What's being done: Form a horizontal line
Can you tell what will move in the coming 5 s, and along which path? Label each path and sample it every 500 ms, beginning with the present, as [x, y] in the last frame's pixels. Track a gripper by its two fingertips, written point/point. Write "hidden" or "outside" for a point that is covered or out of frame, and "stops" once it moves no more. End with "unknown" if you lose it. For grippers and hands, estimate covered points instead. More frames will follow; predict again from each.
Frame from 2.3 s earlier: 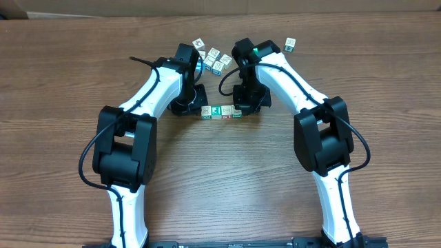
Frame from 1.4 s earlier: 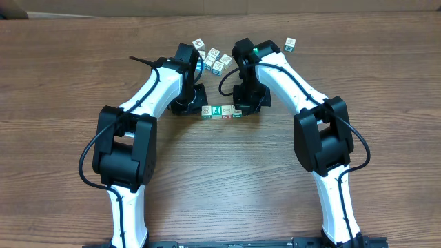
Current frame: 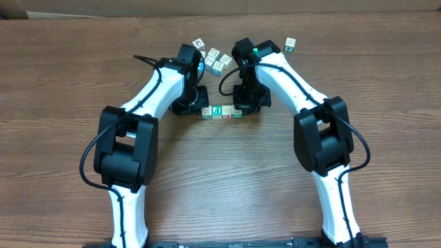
robot's left gripper: [199, 111]/[199, 111] [199, 111]/[199, 111] [193, 114]/[193, 113] [189, 115]/[189, 115] [170, 120]/[172, 120] [137, 134]/[167, 126] [141, 115]/[170, 106] [142, 109]/[170, 100] [139, 107]/[168, 97] [127, 81]/[159, 69] [123, 80]/[156, 67]
robot's right gripper: [246, 114]/[246, 114] [246, 114]/[246, 114] [251, 112]/[251, 112] [274, 101]/[275, 101] [282, 86]/[311, 93] [279, 68]/[307, 76] stops

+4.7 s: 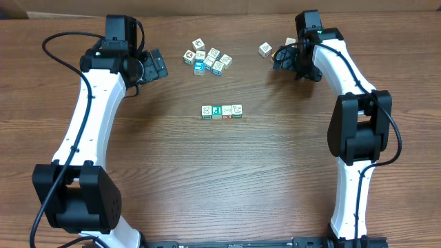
robot's left gripper: [126, 80]/[158, 68] [123, 86]/[156, 73] [132, 131]/[162, 120] [127, 137]/[157, 127] [126, 143]/[157, 135] [124, 158]/[155, 150] [120, 169]/[151, 159] [109, 151]/[145, 145] [104, 148]/[143, 143] stops

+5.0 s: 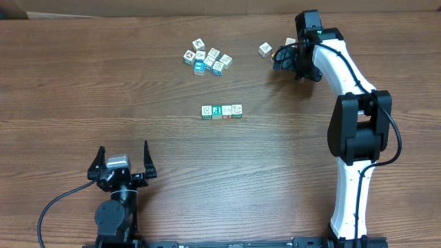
robot's right gripper: [279, 67]/[307, 75] [279, 67]/[307, 75] [278, 67]/[306, 75] [260, 48]/[291, 53] [287, 10]/[324, 19] [315, 16]/[359, 26] [317, 108]/[359, 112] [311, 153]/[348, 156] [307, 146]/[342, 147] [306, 133]/[344, 124] [306, 138]/[342, 129]

